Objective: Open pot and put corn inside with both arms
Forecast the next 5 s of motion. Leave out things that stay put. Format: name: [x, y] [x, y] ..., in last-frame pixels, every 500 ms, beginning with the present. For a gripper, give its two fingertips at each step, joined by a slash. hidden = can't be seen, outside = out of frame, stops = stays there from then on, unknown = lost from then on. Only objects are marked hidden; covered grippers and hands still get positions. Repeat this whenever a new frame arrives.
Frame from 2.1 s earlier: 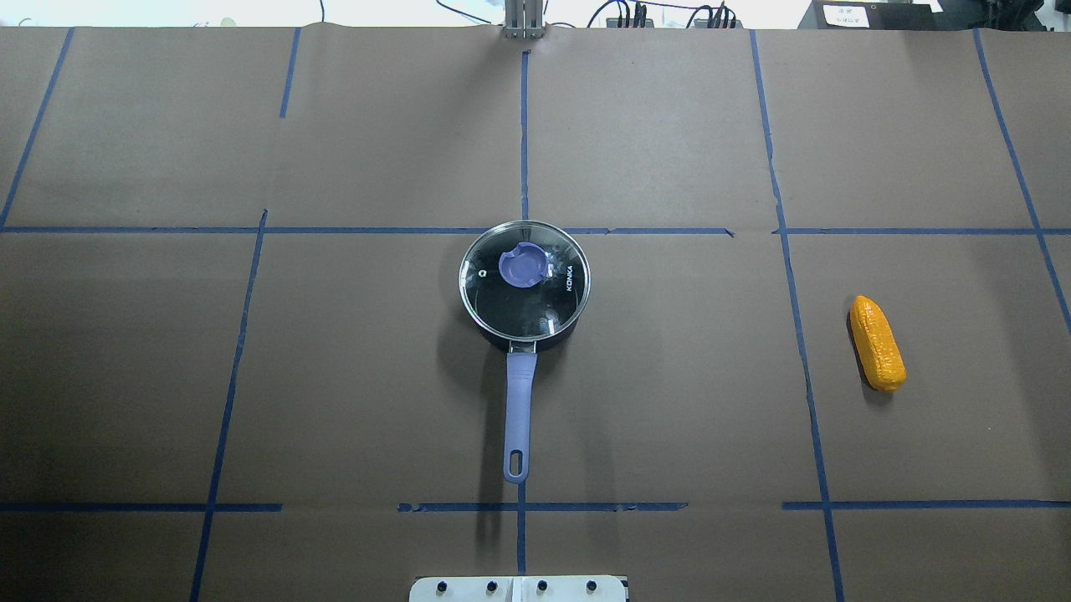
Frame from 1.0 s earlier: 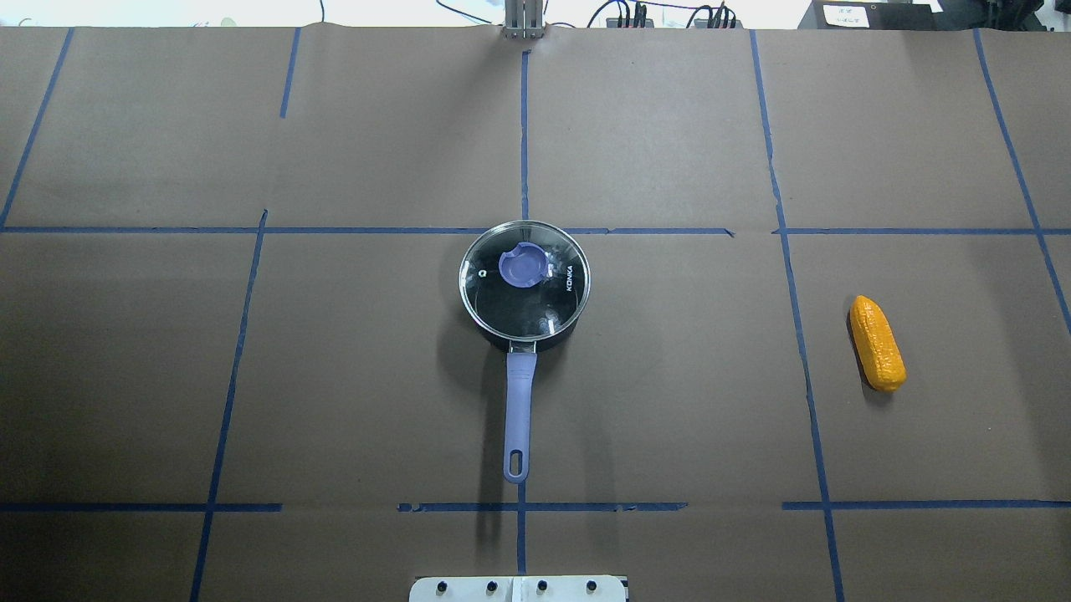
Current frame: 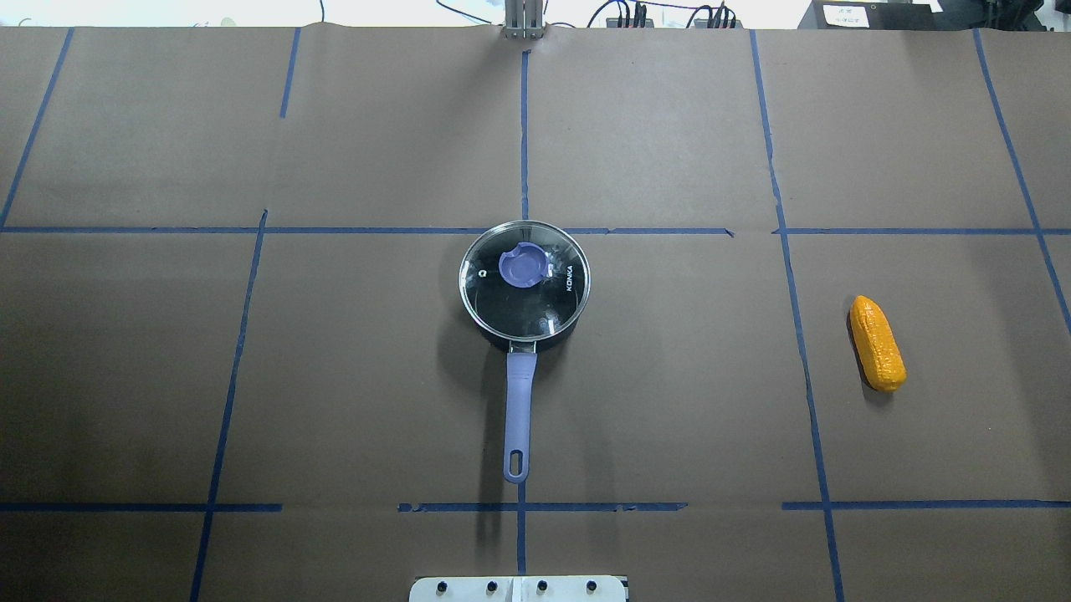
robot's left gripper: outside outside [115, 217]/[199, 227] [313, 235]/[393, 238] [440, 230]/[517, 226] [496, 243]/[567, 234] [495, 255]/[564, 246] [494, 267]/[561, 256] [493, 272]/[559, 261] [491, 273]/[557, 262] [498, 274]/[550, 265]

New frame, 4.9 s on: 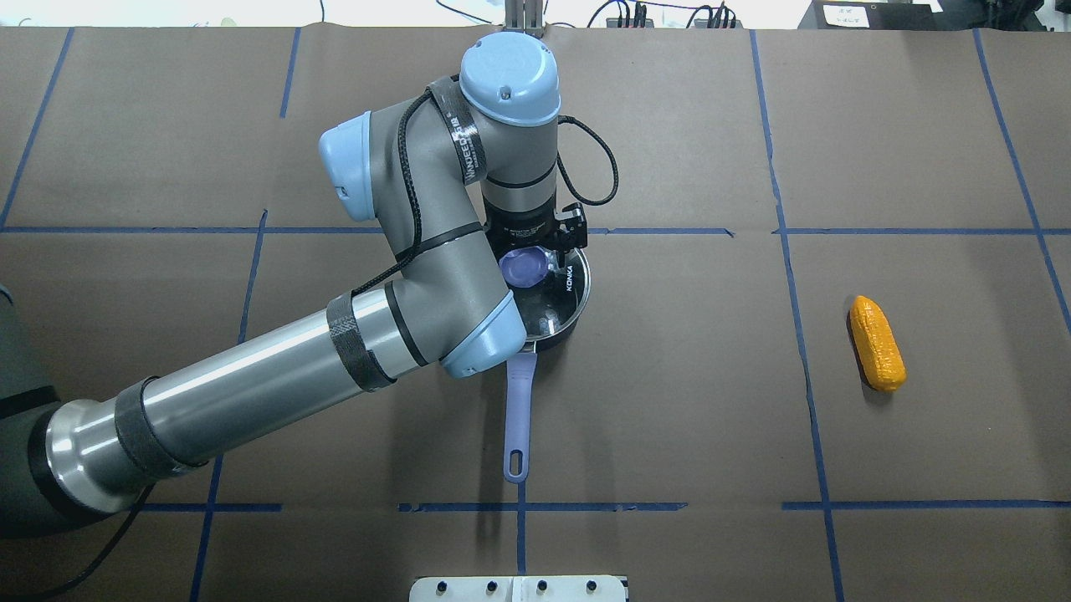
glass lid with purple knob: [524, 279] [525, 275] [517, 253] [460, 262] [386, 286] [365, 291] [353, 300] [346, 310] [343, 314] stops
robot's left gripper: [494, 273]/[554, 263] [500, 268]/[547, 260] [491, 243]/[539, 234] [433, 252]/[482, 242] [354, 278]/[404, 268] [332, 284]/[382, 274] [322, 296]/[368, 287] [317, 304]/[361, 296] [313, 311]/[357, 303] [311, 316]/[355, 308] [302, 316]/[364, 304]
robot's right gripper: outside outside outside outside outside outside outside outside outside [1000, 209]/[1058, 222] [956, 223]/[1015, 235]

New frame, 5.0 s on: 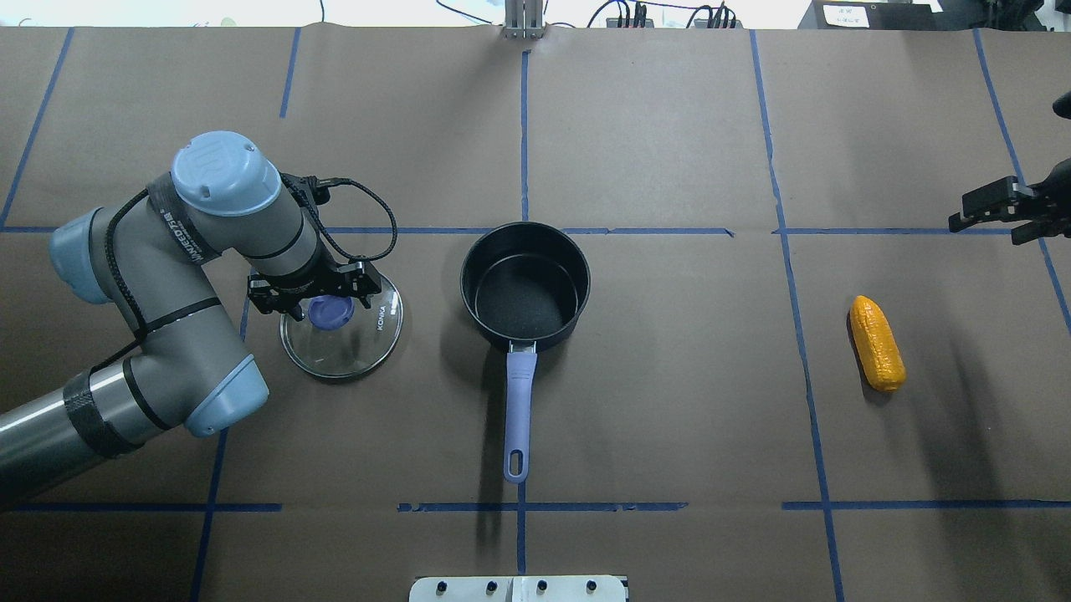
yellow corn cob: [877, 343] [877, 343] [877, 343] [877, 343] [875, 340] [869, 335] [789, 287] [664, 278] [551, 279] [542, 286] [538, 296]
robot's left gripper: [302, 316]/[364, 304] [302, 315]/[364, 303] [294, 306]/[360, 293] [267, 285]/[337, 267] [247, 260]/[318, 239] [159, 246]/[233, 232] [20, 203]/[99, 199] outside outside outside outside
robot's right gripper: [956, 224]/[1015, 235] [906, 248]/[966, 258] [850, 291]/[910, 301] [842, 336]/[903, 342] [854, 349]/[903, 353] [855, 343]/[882, 346] [780, 297]/[809, 300] [643, 284]/[673, 290] [542, 281]/[571, 288] [517, 275]/[547, 282] [502, 254]/[570, 271]

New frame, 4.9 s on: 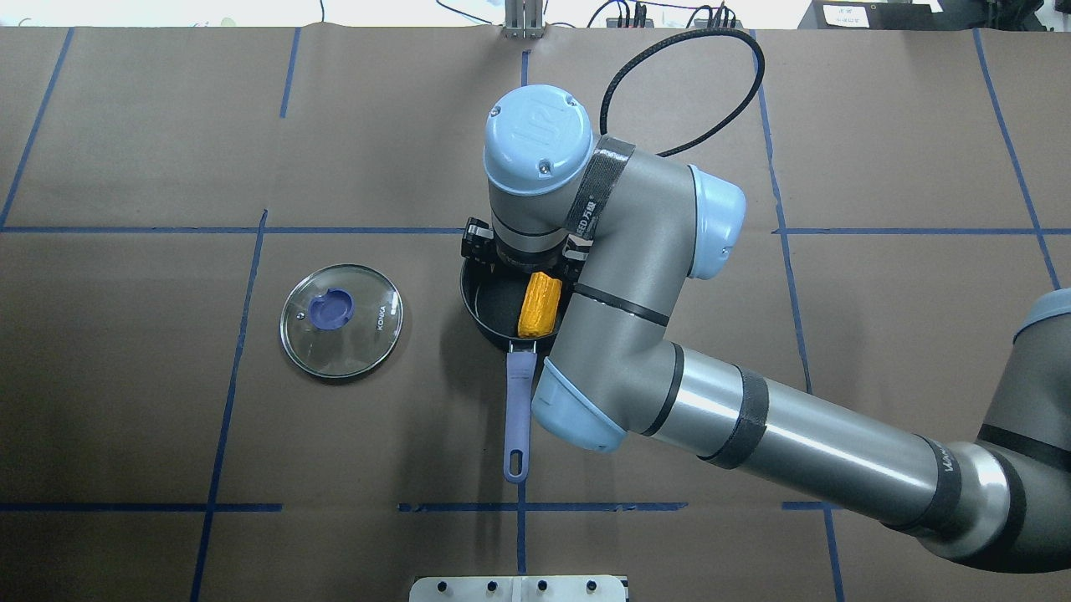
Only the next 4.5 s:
robot's right gripper: [500, 264]/[563, 279] [574, 221]/[645, 236] [798, 188]/[871, 189] [996, 189]/[1066, 181] outside outside outside stops

